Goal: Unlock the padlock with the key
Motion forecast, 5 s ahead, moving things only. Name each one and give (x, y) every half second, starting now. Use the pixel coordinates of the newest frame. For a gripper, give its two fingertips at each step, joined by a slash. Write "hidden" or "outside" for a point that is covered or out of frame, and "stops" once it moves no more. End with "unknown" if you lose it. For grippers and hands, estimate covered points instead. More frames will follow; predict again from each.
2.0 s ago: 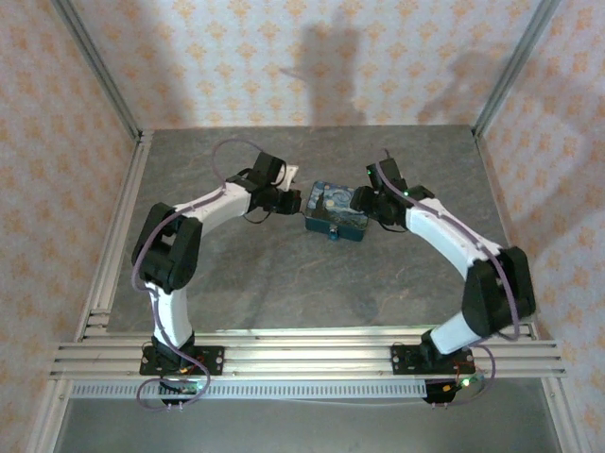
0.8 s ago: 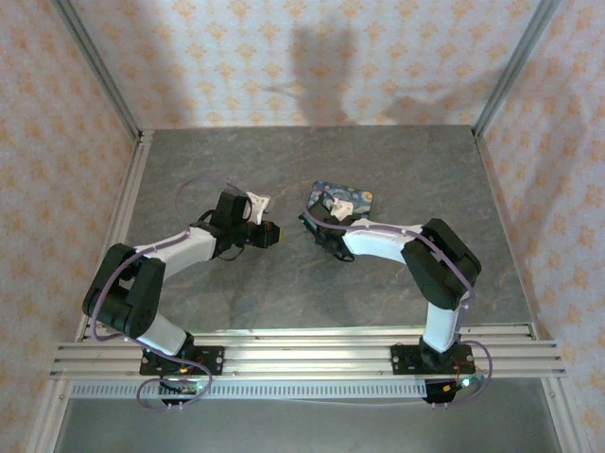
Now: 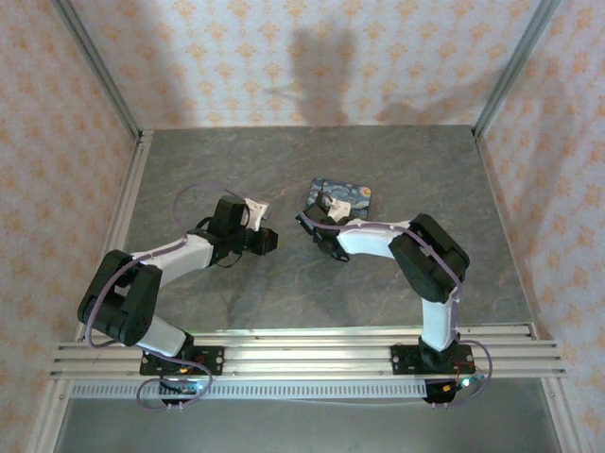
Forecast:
small metal key: (279, 241) (279, 244) (286, 247) (294, 249) (302, 252) (307, 240) (312, 231) (317, 232) (318, 232) (318, 229) (317, 225)
robot's left gripper: (279, 240)/(279, 240) (279, 242)/(279, 242) (284, 243)/(284, 243) (294, 249)/(294, 249) (299, 247)/(299, 247) (304, 240)/(305, 240) (309, 232)/(309, 232) (314, 234)/(314, 234) (316, 229)/(316, 229) stops
robot's right gripper: (327, 230)/(339, 233) (331, 227)/(336, 228) (326, 230)/(330, 230) (321, 234)/(325, 235) (324, 225)/(328, 227) (324, 219)/(328, 221) (324, 220)/(328, 222) (323, 220)/(327, 222) stops

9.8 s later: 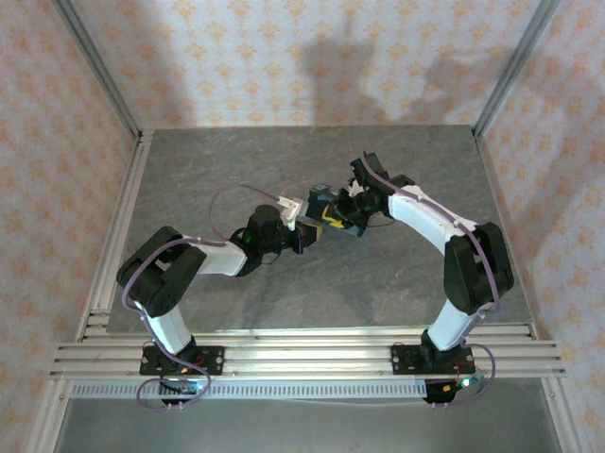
small blue padlock: (328, 218) (327, 219) (329, 219) (329, 219) (330, 219) (328, 218) (327, 220) (326, 227) (326, 234) (325, 239) (323, 239)
small metal key: (322, 227) (322, 228) (324, 230) (326, 231) (327, 233) (325, 229) (327, 231) (323, 237) (319, 243) stops
robot's left gripper: (319, 229)/(319, 229) (319, 229)/(319, 229) (321, 229)/(321, 229) (321, 229)/(321, 229) (323, 228)/(324, 228) (320, 224)/(320, 224) (323, 225)/(323, 225) (319, 233)/(319, 233) (315, 245)/(315, 245) stops
robot's right gripper: (327, 218)/(330, 221) (327, 220)/(330, 222) (327, 220)/(331, 222) (328, 220)/(332, 222) (329, 218)/(332, 220) (327, 217)/(331, 219) (326, 220)/(329, 222) (322, 227)/(325, 229) (314, 240)/(324, 246) (323, 232)/(337, 241) (317, 230)/(330, 240)

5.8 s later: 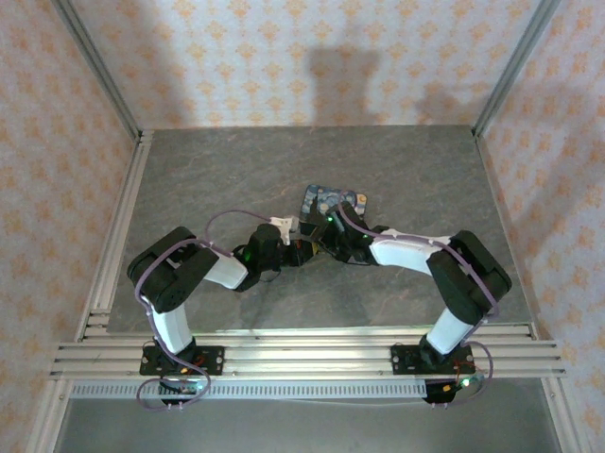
robot's left gripper: (315, 247)/(315, 247) (314, 249)/(314, 249) (304, 243)/(315, 244) (312, 248)/(317, 248) (312, 243)/(315, 242) (312, 244)/(315, 244) (313, 245)/(316, 245) (315, 246)/(315, 246) (316, 246)/(316, 246) (328, 243)/(328, 243) (328, 246)/(328, 246)
robot's right gripper: (317, 236)/(327, 245) (318, 237)/(322, 240) (320, 237)/(325, 240) (319, 238)/(323, 241) (318, 238)/(322, 241) (318, 237)/(322, 240) (318, 237)/(322, 240) (319, 237)/(323, 240) (320, 238)/(324, 241) (330, 234)/(334, 238) (330, 237)/(335, 240)

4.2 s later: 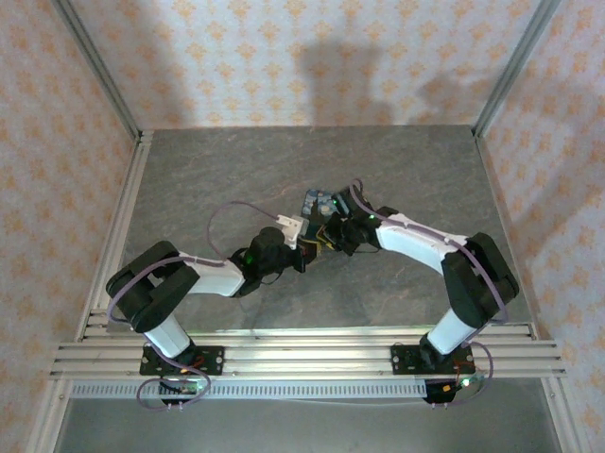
robot's right gripper: (322, 237)/(326, 240) (332, 237)/(336, 240) (330, 238)/(334, 241) (327, 236)/(335, 243) (334, 234)/(344, 243) (331, 234)/(341, 244) (325, 236)/(334, 244) (323, 238)/(331, 246) (327, 241)/(328, 242) (333, 241)/(333, 242) (349, 232)/(350, 233)

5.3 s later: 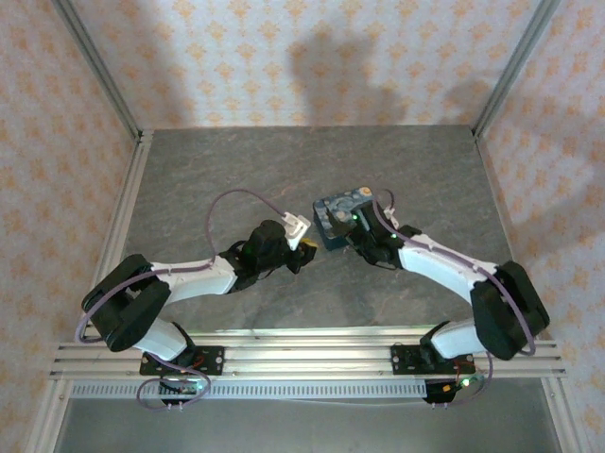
small blue padlock: (314, 240) (311, 241) (308, 241) (304, 241) hidden hidden hidden hidden (261, 260) stops
robot's left gripper: (310, 241)/(316, 246) (308, 242)/(314, 247) (304, 241)/(310, 246) (300, 241)/(306, 245) (271, 225)/(301, 240) (195, 216)/(233, 211) (176, 242)/(214, 234) (186, 235)/(223, 231) (174, 189)/(212, 188) (180, 211)/(214, 209) (184, 214)/(217, 213)
robot's right gripper: (356, 239)/(356, 239) (361, 231)/(361, 232) (358, 239)/(359, 240) (366, 231)/(366, 232) (378, 217)/(378, 217) (305, 245)/(305, 245) (256, 260)/(266, 261) (291, 207)/(320, 206) (432, 213)/(467, 226) (428, 212)/(460, 227) (420, 208)/(451, 221)

